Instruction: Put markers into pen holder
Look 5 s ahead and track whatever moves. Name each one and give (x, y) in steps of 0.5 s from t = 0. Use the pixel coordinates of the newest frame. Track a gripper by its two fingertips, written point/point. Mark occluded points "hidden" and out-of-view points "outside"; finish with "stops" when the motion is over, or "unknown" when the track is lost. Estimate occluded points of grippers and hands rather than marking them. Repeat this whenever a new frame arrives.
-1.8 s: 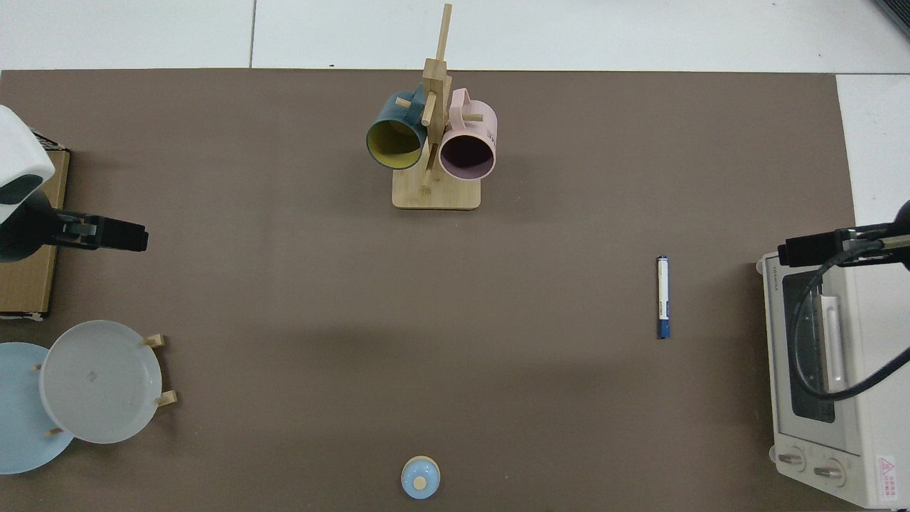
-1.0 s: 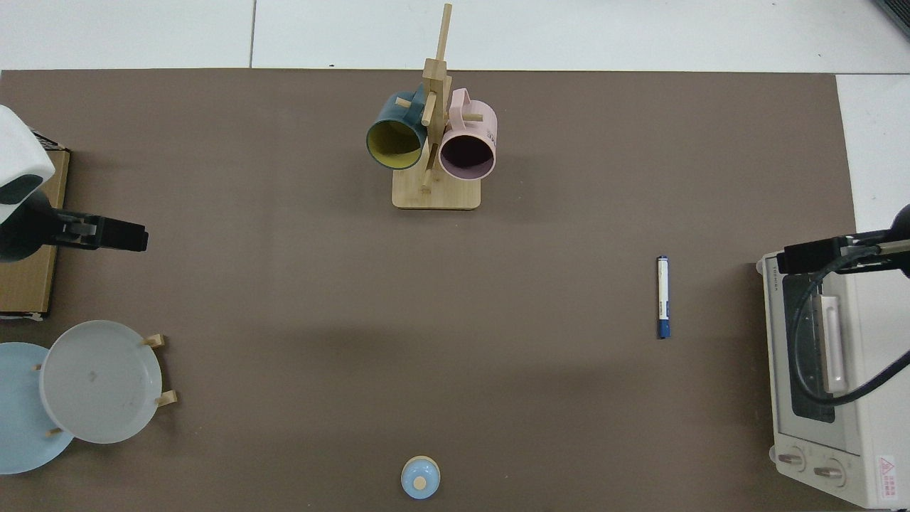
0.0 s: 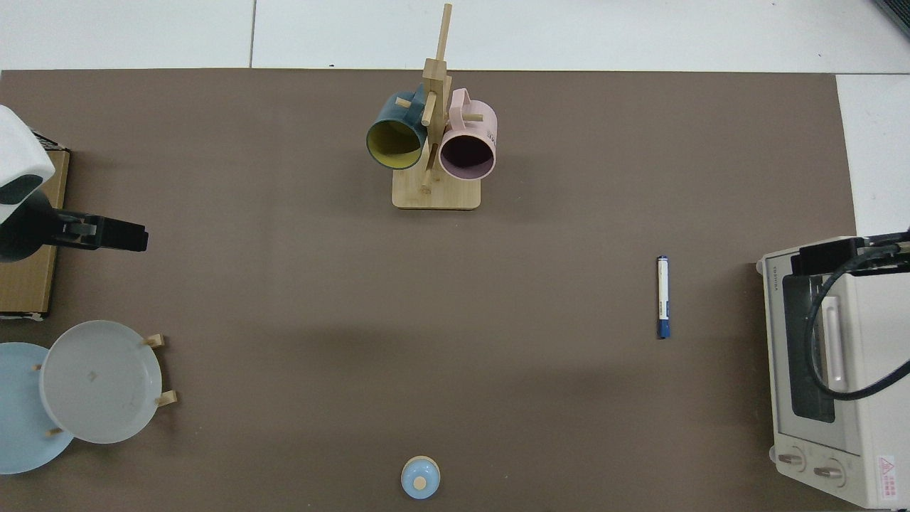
white marker with blue cap: (663, 297) (663, 297) (663, 297) (663, 297) (663, 297) (663, 297) (663, 297) (661, 297) (629, 282) (557, 277) (469, 287)
robot's left gripper: (143, 242)/(67, 234) (143, 242)/(67, 234) (143, 242)/(67, 234) (143, 242)/(67, 234) (143, 242)/(67, 234) (150, 246)/(74, 236) (180, 281)/(106, 267) (189, 290)/(117, 276) (212, 313)/(147, 284) (290, 361)/(236, 314) (315, 347)/(276, 284)
robot's right gripper: (877, 262)/(798, 266) (876, 264)/(797, 269) (818, 247)/(749, 251) (723, 268)/(669, 273) (699, 285)/(649, 283) (695, 283)/(646, 274) (682, 284)/(652, 278) (670, 282)/(661, 280) (641, 269)/(633, 264) (567, 268)/(561, 259) (490, 287)/(486, 276)

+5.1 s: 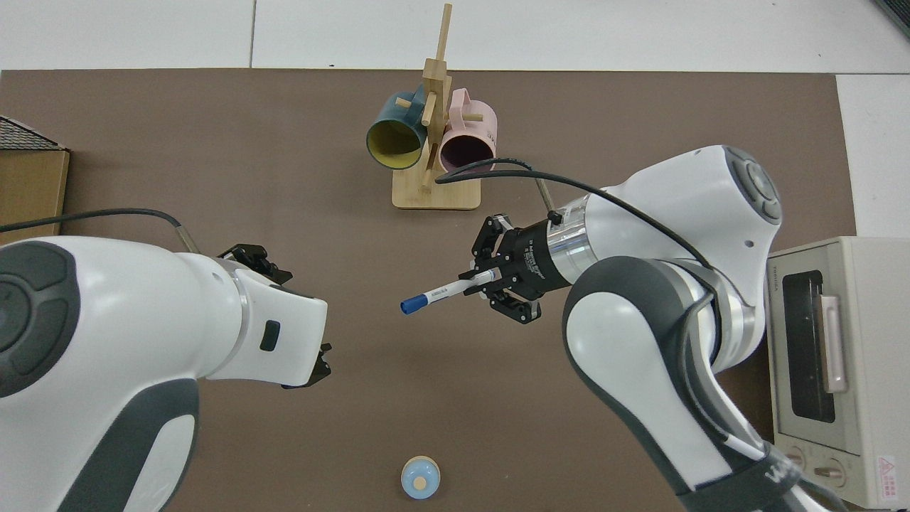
white marker with blue cap: (451, 290) (396, 298) (390, 304) (393, 318) (362, 326) (227, 295) (81, 286) hidden hidden hidden hidden
robot's left gripper: (322, 347)/(286, 282) (360, 361)/(335, 291) (379, 358)/(362, 303) (371, 330)/(366, 316) (364, 349)/(360, 335) (218, 317)/(211, 305) (41, 309)/(33, 297) outside outside outside outside
robot's right gripper: (471, 291)/(466, 279) (419, 301)/(416, 289) (410, 308)/(407, 296) (413, 319)/(410, 306) (432, 336)/(417, 273) (557, 327)/(515, 277) (698, 285)/(636, 263) (773, 254)/(709, 263) (787, 250)/(719, 261) (809, 256)/(739, 262) (836, 262)/(764, 265)

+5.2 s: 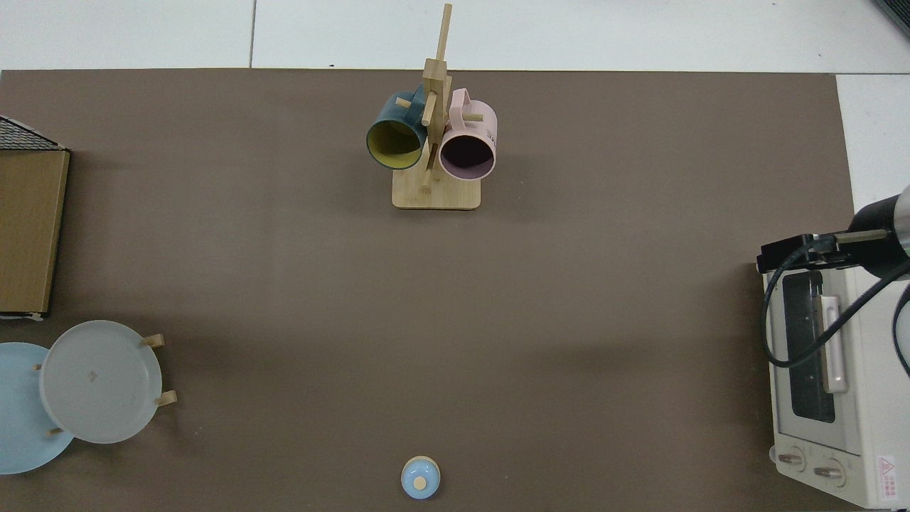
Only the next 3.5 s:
robot's left gripper: outside outside outside (10, 241)/outside (119, 221)/(78, 165) (129, 240)/(58, 203) (108, 269)/(20, 260) (95, 277)/(11, 274)
robot's right gripper: (834, 262)/(763, 265) (834, 261)/(763, 265) (849, 261)/(775, 266) (859, 262)/(783, 266) stops

